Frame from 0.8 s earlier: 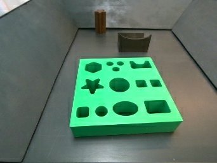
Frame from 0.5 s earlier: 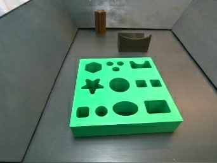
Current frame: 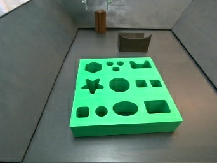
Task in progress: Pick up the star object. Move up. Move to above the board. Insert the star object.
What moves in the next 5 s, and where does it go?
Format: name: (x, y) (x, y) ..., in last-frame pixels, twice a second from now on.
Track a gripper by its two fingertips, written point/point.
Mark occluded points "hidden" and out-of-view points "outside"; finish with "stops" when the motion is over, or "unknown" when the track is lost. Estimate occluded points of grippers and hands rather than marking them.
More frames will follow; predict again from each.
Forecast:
brown star peg: (100, 21) (100, 21) (101, 22) (101, 22) (100, 22) (100, 16) (99, 6) (99, 1) hidden (100, 0) (100, 0)
gripper: (107, 9)/(89, 10) (106, 10)/(89, 11) (108, 17)/(92, 18) (105, 17)/(97, 18) (104, 16)/(96, 16) (104, 11)/(96, 11) (104, 1)/(96, 2) outside outside outside outside

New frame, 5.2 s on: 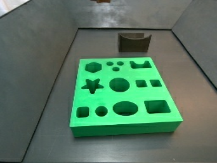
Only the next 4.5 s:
brown star peg: (100, 0) (105, 0) (100, 8) (93, 18) (89, 35) (89, 49) (90, 59) (93, 69) (88, 69) (87, 70)
gripper: outside outside outside outside (99, 25)/(81, 23) (99, 42)/(84, 37) (99, 53)/(85, 48) (99, 64)/(88, 57) (93, 64)/(83, 57) (92, 66)/(84, 58)

